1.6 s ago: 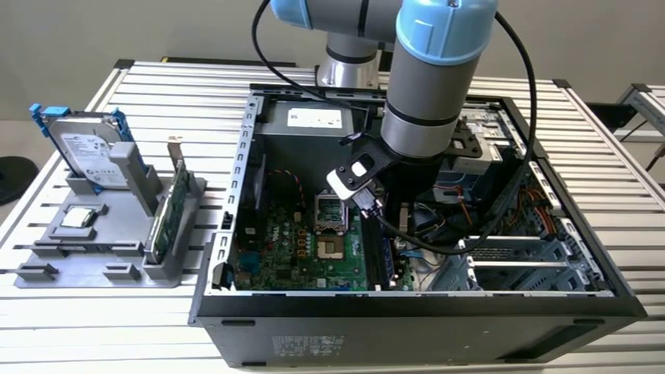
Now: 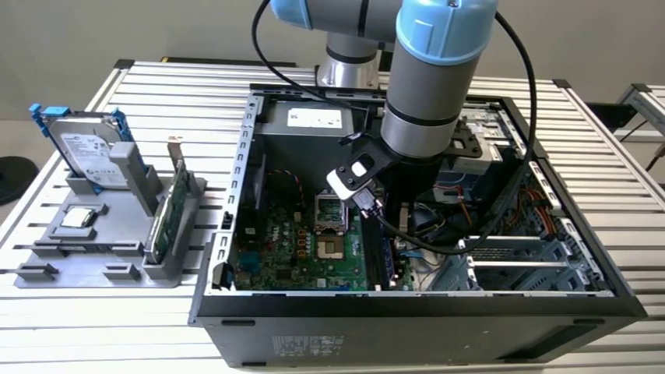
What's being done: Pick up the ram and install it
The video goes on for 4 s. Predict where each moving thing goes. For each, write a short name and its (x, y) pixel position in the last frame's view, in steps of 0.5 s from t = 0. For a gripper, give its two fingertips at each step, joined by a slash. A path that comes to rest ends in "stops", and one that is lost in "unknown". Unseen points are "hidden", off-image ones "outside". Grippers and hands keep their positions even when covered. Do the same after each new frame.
gripper: (388, 235)/(388, 235) (388, 235)/(388, 235) (388, 236)/(388, 236) (389, 235)/(389, 235) (391, 227)/(391, 227) (395, 218)/(395, 218) (398, 208)/(398, 208) (402, 199)/(402, 199) (404, 192)/(404, 192)

